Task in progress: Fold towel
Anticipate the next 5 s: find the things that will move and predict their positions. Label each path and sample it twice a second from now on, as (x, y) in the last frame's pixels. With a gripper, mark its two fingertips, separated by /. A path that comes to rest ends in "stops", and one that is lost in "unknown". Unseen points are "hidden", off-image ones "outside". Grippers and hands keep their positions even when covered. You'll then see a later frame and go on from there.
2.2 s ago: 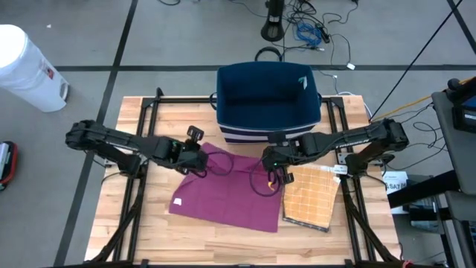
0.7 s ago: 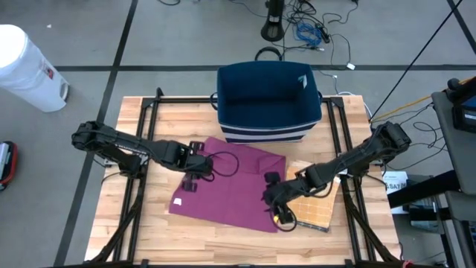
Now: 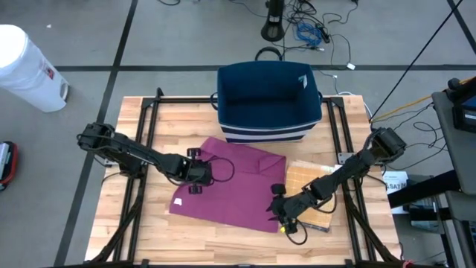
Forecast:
robot's left gripper: (203, 166)/(203, 171) (201, 165)/(201, 170) (201, 161)/(201, 166) (199, 162)/(199, 167) (194, 159)/(194, 160) (192, 156)/(193, 158) (196, 153)/(198, 160) (200, 140)/(203, 146) (197, 144)/(200, 150) stops
robot's right gripper: (268, 219)/(266, 212) (266, 218)/(265, 213) (270, 218)/(269, 216) (275, 222)/(275, 222) stops

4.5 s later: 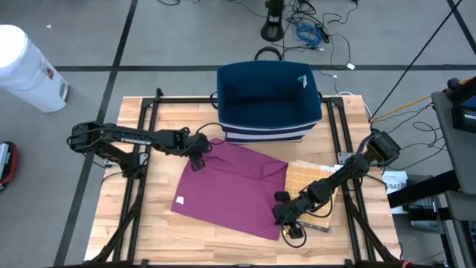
robot's left gripper: (198, 147)/(200, 153) (198, 146)/(199, 151) (198, 146)/(198, 146) (199, 129)/(199, 129) (200, 129)/(200, 129) (202, 135)/(202, 135) (205, 144)/(205, 144) (207, 151)/(207, 151) stops
robot's right gripper: (278, 224)/(278, 224) (277, 224)/(277, 224) (277, 224)/(277, 224) (278, 226)/(278, 226) (279, 226)/(279, 226) (270, 211)/(269, 205) (260, 188)/(259, 180) (255, 182)/(253, 175) (254, 175)/(252, 169) (258, 174)/(258, 172) (256, 176)/(256, 175)

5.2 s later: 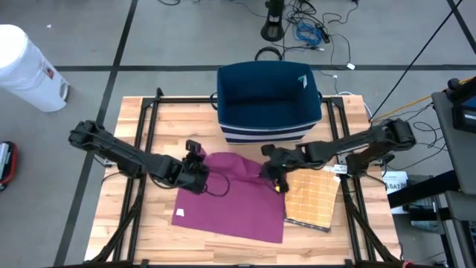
purple towel: (231, 197) (231, 205) stops
robot's left gripper: (205, 155)/(205, 155) (193, 181)/(193, 181) (189, 198)/(189, 198) (188, 207)/(188, 207) (183, 212)/(183, 212) (185, 214)/(185, 214) stops
robot's right gripper: (258, 176)/(258, 176) (271, 205)/(271, 205) (267, 227)/(265, 221) (264, 223)/(262, 214) (266, 230)/(263, 221) (270, 245)/(267, 236) (272, 246)/(269, 237) stops

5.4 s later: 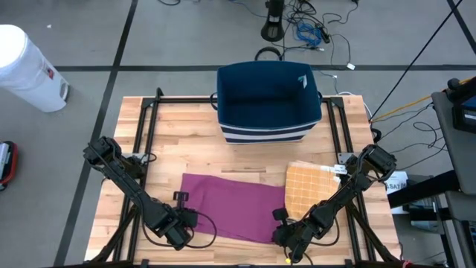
robot's left gripper: (187, 215)/(187, 215) (184, 216)/(184, 216) (183, 219)/(183, 219) (183, 221)/(182, 226) (194, 197)/(194, 202) (193, 198)/(192, 203) (188, 194)/(187, 199) (184, 195)/(183, 200) (181, 189)/(180, 193) (196, 189)/(196, 193) (218, 200)/(218, 205)
robot's right gripper: (272, 240)/(272, 240) (280, 243)/(280, 243) (284, 249)/(283, 245) (277, 239)/(275, 230) (271, 223)/(270, 214) (272, 226)/(271, 218) (275, 232)/(274, 224) (277, 234)/(277, 226) (269, 224)/(269, 216) (269, 227)/(267, 219) (263, 227)/(260, 220)

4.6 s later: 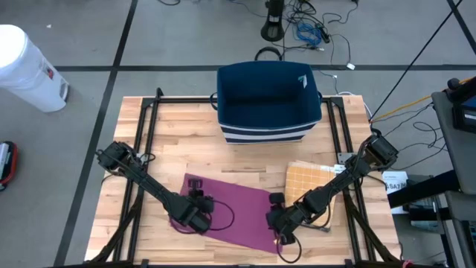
purple towel: (232, 213) (232, 213) (232, 213) (233, 212) (232, 206) (230, 196) (228, 191) stops
robot's left gripper: (201, 192)/(201, 197) (220, 200)/(220, 205) (222, 192)/(223, 197) (223, 188)/(224, 193) (226, 182)/(227, 186) (224, 165)/(225, 170) (222, 176)/(223, 180) (221, 181)/(222, 186) (223, 181)/(224, 186) (226, 184)/(227, 188) (228, 186)/(229, 190)
robot's right gripper: (269, 227)/(267, 219) (263, 226)/(259, 218) (266, 226)/(260, 220) (264, 223)/(259, 216) (263, 218)/(257, 212) (260, 210)/(254, 204) (255, 204)/(250, 198) stops

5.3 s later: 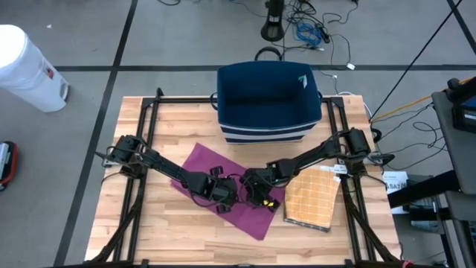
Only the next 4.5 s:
purple towel: (229, 191) (230, 191) (235, 193) (240, 195) (243, 196) (242, 195) (240, 195) (237, 196) stops
robot's left gripper: (229, 185)/(229, 190) (229, 185)/(229, 190) (228, 187)/(229, 192) (215, 182)/(216, 187) (213, 183)/(214, 187) (219, 186)/(220, 190) (220, 188)/(221, 192) (219, 188)/(219, 192) (217, 183)/(218, 188) (213, 181)/(214, 186)
robot's right gripper: (254, 207)/(247, 200) (251, 206)/(249, 204) (259, 209)/(259, 209) (261, 213)/(261, 213) (255, 209)/(255, 209) (246, 199)/(246, 199) (240, 196)/(240, 196) (240, 194)/(236, 189) (245, 196)/(241, 188) (249, 198)/(245, 190)

